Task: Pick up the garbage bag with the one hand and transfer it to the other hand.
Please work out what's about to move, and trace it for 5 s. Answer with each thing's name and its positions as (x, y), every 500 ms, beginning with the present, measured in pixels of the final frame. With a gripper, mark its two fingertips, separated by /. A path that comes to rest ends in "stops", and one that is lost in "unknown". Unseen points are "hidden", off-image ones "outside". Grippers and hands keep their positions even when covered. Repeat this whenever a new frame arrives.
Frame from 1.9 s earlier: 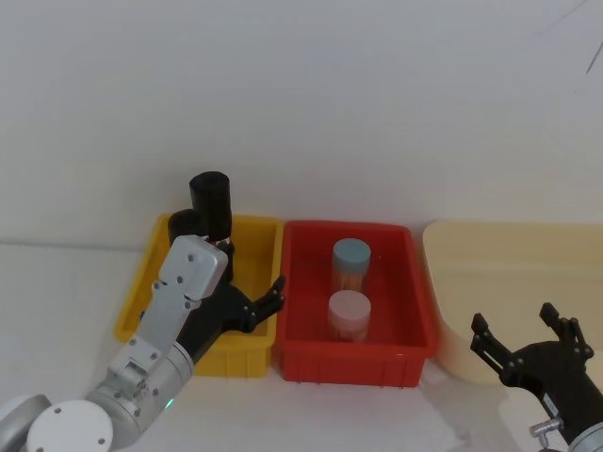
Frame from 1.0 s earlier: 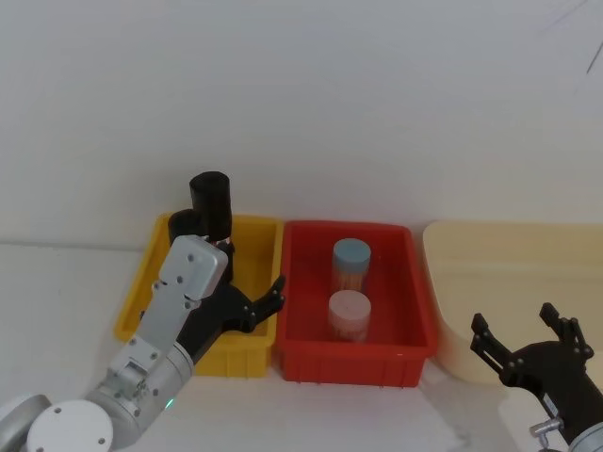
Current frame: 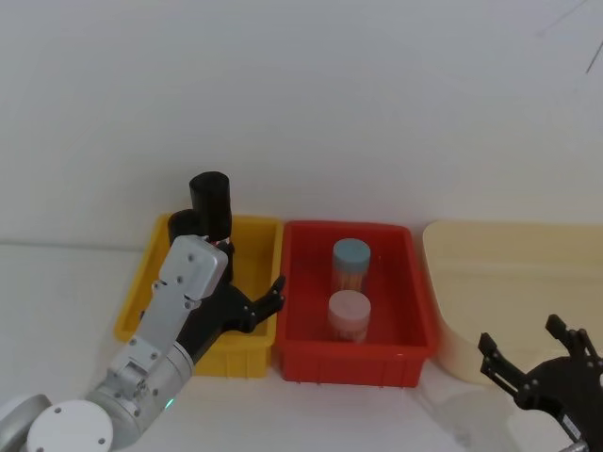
pink-lidded toothpick jar: (349, 322) (349, 322) (349, 322) (349, 322) (349, 322) (349, 322) (353, 319) (355, 319) (357, 318) (359, 317) (367, 304)
robot's right gripper: (481, 339)/(545, 319) (431, 351)/(490, 318) (384, 354)/(440, 315) (348, 342)/(401, 301) (333, 333)/(382, 293) (330, 325)/(378, 288) (330, 320)/(377, 284) (330, 320)/(376, 284) (330, 319)/(377, 283) (337, 312)/(369, 288) (341, 303)/(374, 279)

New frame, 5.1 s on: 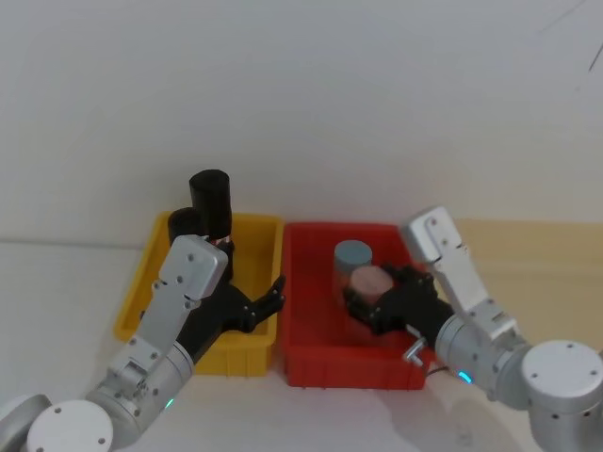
pink-lidded toothpick jar: (368, 300) (431, 233) (493, 222) (485, 270) (490, 308) stops
robot's left gripper: (229, 240)/(285, 275) (229, 240)/(285, 275) (229, 240)/(285, 275) (229, 240)/(285, 275) (229, 240)/(285, 275) (229, 240)/(285, 275) (235, 230)/(290, 268) (208, 233)/(266, 270) (153, 227)/(214, 259) (132, 228)/(193, 254) (142, 228)/(199, 249)
robot's right gripper: (346, 291)/(380, 268) (408, 218)/(448, 199) (470, 207)/(513, 191) (478, 247)/(518, 231) (470, 263)/(527, 241) (471, 267)/(527, 245) stops

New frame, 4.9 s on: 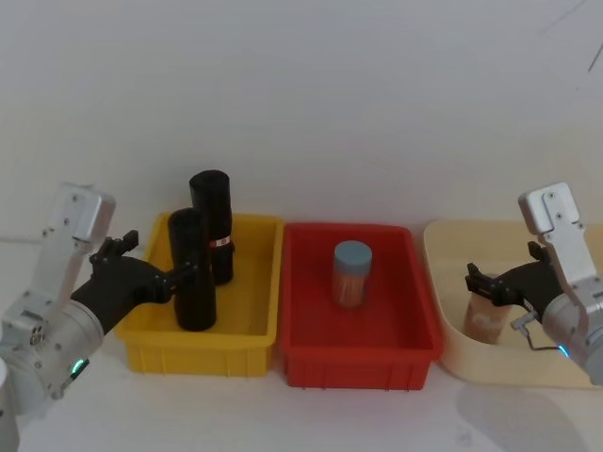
black garbage bag roll: (193, 270) (194, 270) (194, 270) (200, 271) (211, 268) (238, 236) (270, 192) (311, 191) (343, 207) (359, 215) (362, 216)
robot's left gripper: (139, 228)/(197, 250) (160, 229)/(214, 250) (187, 231)/(237, 255) (202, 235)/(235, 253) (211, 239)/(233, 250) (246, 207)/(264, 217) (277, 151)/(296, 161) (320, 153)/(337, 162) (361, 176)/(377, 186) (373, 182)/(389, 192) (377, 183)/(392, 193)
robot's right gripper: (471, 269)/(527, 246) (471, 269)/(527, 246) (471, 269)/(527, 246) (471, 269)/(527, 246) (471, 269)/(527, 246) (471, 269)/(527, 246) (471, 269)/(527, 246) (471, 269)/(527, 246) (470, 268)/(526, 246) (462, 258)/(518, 235) (442, 263)/(494, 238)

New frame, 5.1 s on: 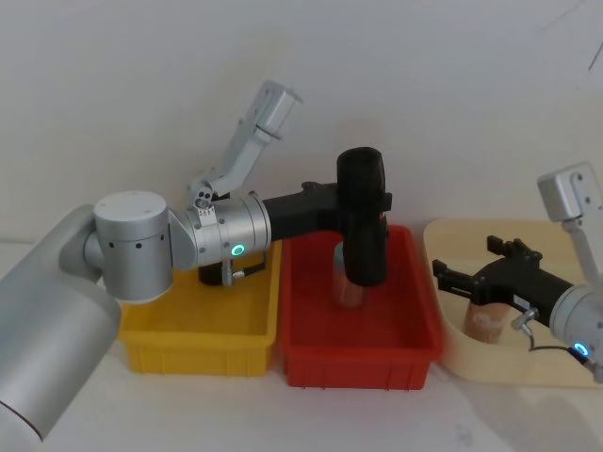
black garbage bag roll: (363, 217) (364, 217) (364, 217) (364, 217) (364, 217) (364, 217) (363, 216) (363, 216) (375, 213) (410, 203) (455, 189)
robot's left gripper: (377, 184)/(392, 194) (378, 184)/(393, 194) (378, 184)/(393, 194) (378, 184)/(393, 194) (378, 184)/(393, 194) (378, 184)/(393, 194) (378, 184)/(393, 194) (378, 184)/(393, 194) (375, 181)/(399, 197) (366, 177)/(406, 203) (366, 177)/(406, 203)
robot's right gripper: (437, 266)/(488, 241) (403, 272)/(451, 245) (377, 268)/(423, 240) (356, 276)/(399, 245) (343, 280)/(387, 250) (335, 266)/(380, 240) (331, 254)/(375, 231) (336, 246)/(364, 231) (341, 244)/(369, 230) (368, 238)/(397, 227) (424, 218)/(456, 210)

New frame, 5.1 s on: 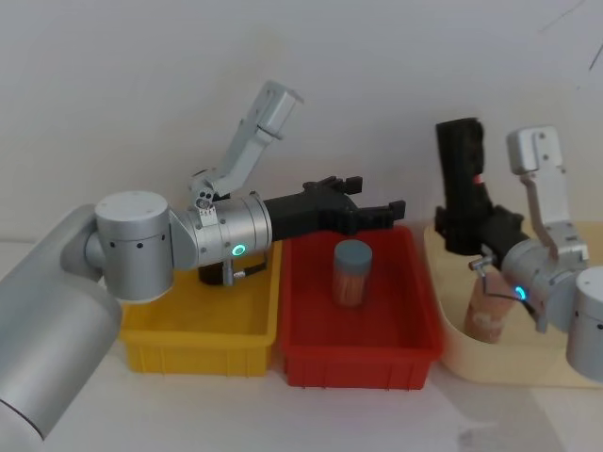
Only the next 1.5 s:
black garbage bag roll: (464, 186) (535, 171) (589, 196) (572, 302)
robot's right gripper: (438, 211)/(471, 204) (510, 193)/(547, 189) (565, 208)/outside (571, 216)/outside

